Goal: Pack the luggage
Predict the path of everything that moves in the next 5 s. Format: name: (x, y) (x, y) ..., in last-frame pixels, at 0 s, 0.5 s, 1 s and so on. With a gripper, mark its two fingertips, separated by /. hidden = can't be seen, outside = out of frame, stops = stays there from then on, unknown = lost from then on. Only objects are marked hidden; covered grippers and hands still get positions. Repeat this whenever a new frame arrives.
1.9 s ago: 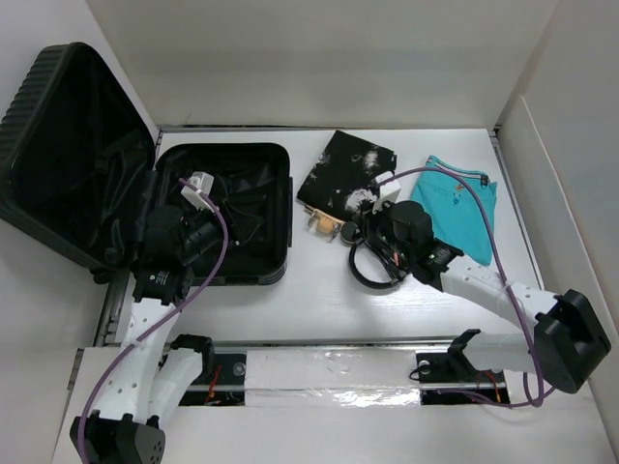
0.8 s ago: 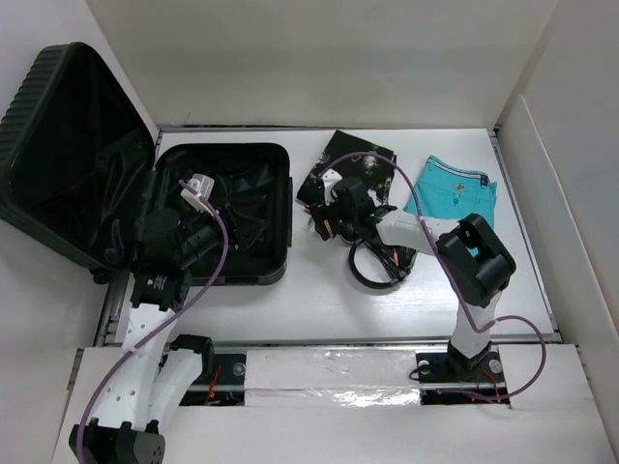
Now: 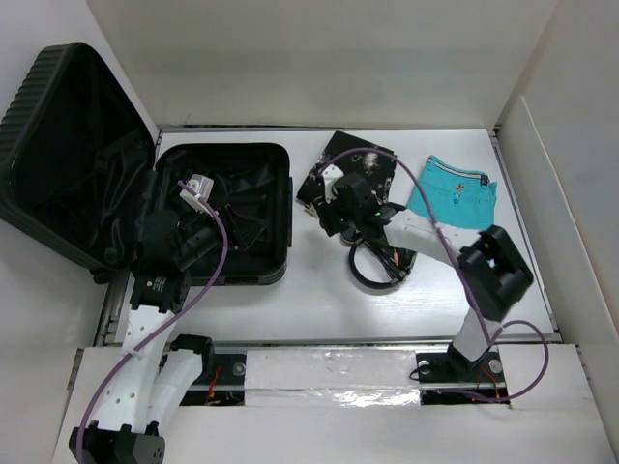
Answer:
black headphones: (380, 256) (380, 256) (380, 256) (380, 255) (331, 208) (257, 197) (220, 213) (215, 218) stops
small round dark-lidded jar: (350, 233) (350, 233) hidden hidden hidden (346, 233) (346, 233) (346, 232) (339, 228) (325, 222) hidden
robot's left gripper: (249, 216)/(265, 221) (226, 209)/(244, 209) (227, 210)/(245, 210) (227, 210)/(245, 210) (227, 210)/(245, 210) (214, 207)/(230, 206) (208, 205)/(225, 204) (215, 205)/(232, 205) stops
robot's right gripper: (321, 223)/(334, 214) (263, 217)/(284, 195) (347, 247)/(360, 243) (353, 260)/(353, 260) (334, 222)/(334, 222) (220, 201)/(233, 186) (314, 194)/(321, 192) (344, 233)/(366, 228) (334, 226)/(356, 221) (332, 240)/(357, 232) (323, 231)/(349, 221)

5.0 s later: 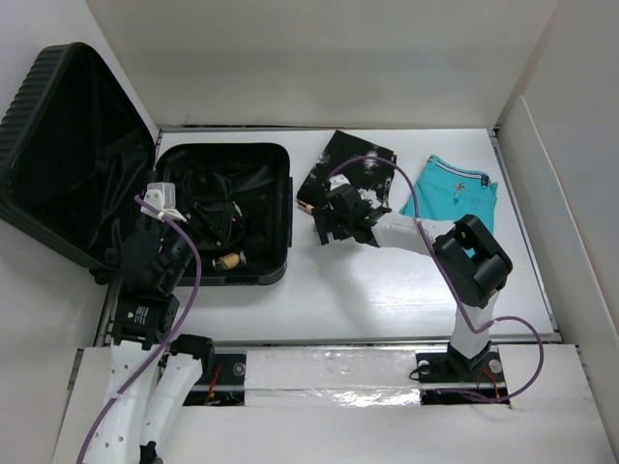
beige cosmetic tube: (316, 212) (315, 213) hidden (315, 215) (315, 214) (310, 200) (305, 187) (257, 202) (210, 218) (191, 226) (192, 225)
robot's left gripper: (216, 207)/(233, 206) (216, 207)/(233, 206) (217, 206)/(234, 206) (218, 207)/(235, 207) (219, 207)/(236, 207) (219, 207)/(236, 207) (219, 207)/(236, 207) (221, 205)/(227, 205) (296, 201)/(298, 200) (342, 200)/(366, 192) (327, 220)/(347, 206)
robot's right gripper: (324, 233)/(351, 224) (318, 230)/(337, 222) (286, 213)/(306, 202) (311, 198)/(311, 198) (312, 216)/(320, 211) (314, 213)/(316, 212) (308, 191)/(310, 190) (315, 198)/(315, 198) (394, 205)/(404, 203) (415, 207)/(441, 203) (411, 212)/(436, 207)

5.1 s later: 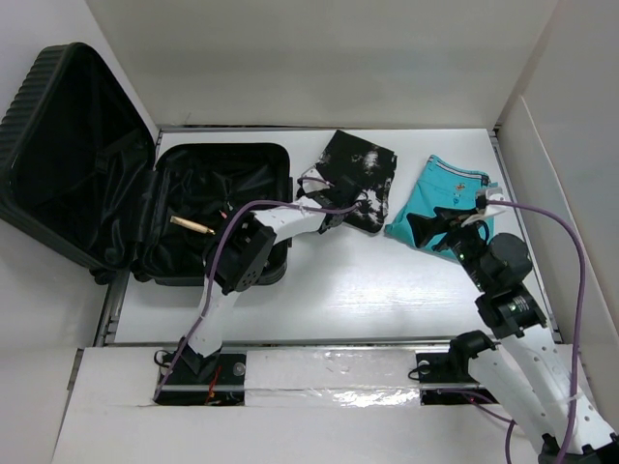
folded black-and-white garment: (349, 179) (351, 179) (360, 174) (343, 173) (272, 181) (229, 192) (220, 195) stops
folded turquoise shorts: (448, 212) (448, 212) (448, 212) (448, 212) (448, 212) (448, 212) (448, 212) (448, 212) (448, 212) (421, 194) (414, 189)
robot's left gripper: (324, 221)/(344, 206) (325, 211)/(341, 196) (334, 196)/(338, 193) (314, 164)/(318, 162) (224, 183)/(228, 180) (178, 213)/(181, 210) (170, 194)/(190, 177) (312, 199)/(314, 199) (367, 239)/(378, 242) (350, 238)/(370, 241) (341, 216)/(362, 214)
robot's right gripper: (408, 213)/(434, 207) (400, 217)/(424, 210) (400, 217)/(424, 210) (400, 219)/(424, 211) (398, 219)/(422, 212) (397, 219)/(421, 212) (411, 214)/(413, 214) (438, 214)/(466, 229) (480, 232)/(496, 257) (402, 222)/(415, 240) (437, 215)/(439, 216)

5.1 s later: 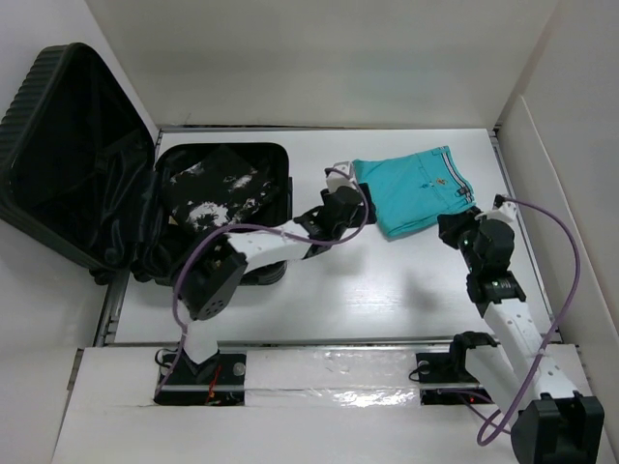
folded turquoise shorts: (414, 189) (414, 189) (415, 189) (390, 187) (307, 185) (241, 195) (220, 201) (214, 203) (210, 209) stops
robot's left gripper: (350, 210)/(373, 207) (355, 204)/(377, 199) (372, 199)/(383, 196) (364, 196)/(367, 195) (261, 148)/(264, 147) (183, 202)/(186, 200) (159, 209)/(164, 204) (136, 195)/(148, 181) (124, 205)/(126, 202) (77, 266)/(88, 236) (55, 241)/(57, 235)
robot's right gripper: (440, 215)/(440, 215) (431, 223)/(434, 224) (421, 223)/(424, 223) (418, 212)/(422, 212) (408, 215)/(411, 215) (405, 217)/(408, 216) (402, 219)/(406, 218) (395, 222)/(404, 219) (395, 224)/(395, 224) (385, 229)/(391, 225) (383, 230)/(388, 227)

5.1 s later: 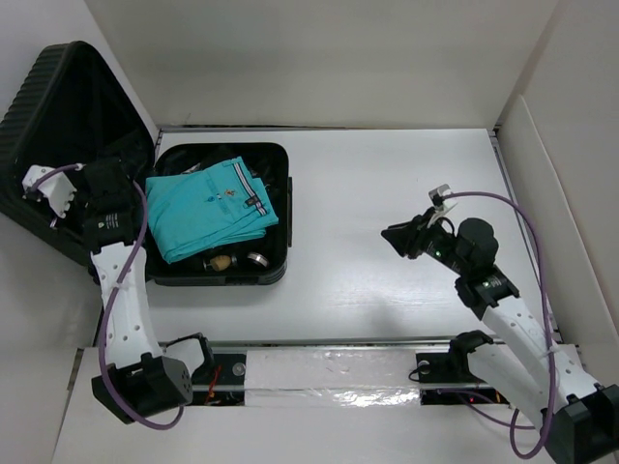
black hard-shell suitcase: (141, 180) (177, 184) (214, 196) (226, 200) (226, 200) (230, 201) (268, 207) (318, 216) (315, 216) (310, 216) (309, 216)
robot's left gripper: (59, 235)/(61, 231) (122, 218)/(129, 216) (210, 205)/(249, 223) (201, 150)/(209, 149) (126, 169)/(130, 165) (144, 201)/(147, 199) (195, 210)/(197, 208) (249, 248)/(251, 246) (227, 198)/(241, 184) (218, 203)/(233, 184) (226, 196)/(240, 182)
robot's right gripper: (381, 231)/(387, 227) (378, 231)/(384, 228) (377, 231)/(383, 228) (381, 228)/(381, 228) (373, 230)/(373, 230) (377, 227)/(377, 227) (389, 221)/(390, 221) (403, 212)/(426, 212) (427, 219)/(427, 219) (389, 234)/(402, 234) (388, 214)/(404, 211)

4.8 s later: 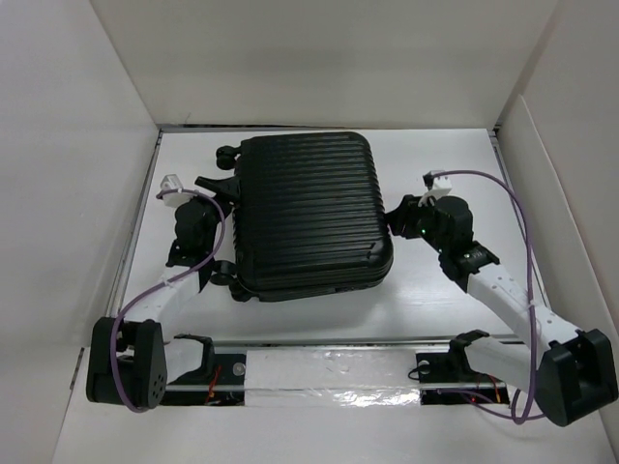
black hard-shell suitcase: (309, 216) (309, 216) (309, 216) (309, 216) (309, 216) (308, 223) (308, 221) (318, 199) (282, 177) (271, 185) (286, 170)
robot's left gripper: (222, 193)/(236, 178) (232, 198)/(246, 185) (216, 156)/(232, 135) (221, 156)/(237, 135) (232, 153)/(239, 138) (217, 169)/(223, 154) (210, 178)/(217, 163) (213, 208)/(224, 194) (269, 252)/(285, 248) (319, 251)/(337, 252) (327, 236)/(344, 237)
robot's right gripper: (384, 215)/(397, 214) (372, 243)/(391, 235) (366, 252)/(392, 241) (370, 258)/(397, 246) (379, 255)/(395, 249) (373, 274)/(374, 273) (371, 288)/(372, 288) (389, 225)/(390, 225) (372, 156)/(375, 156) (355, 162)/(370, 156) (359, 244)/(363, 241)

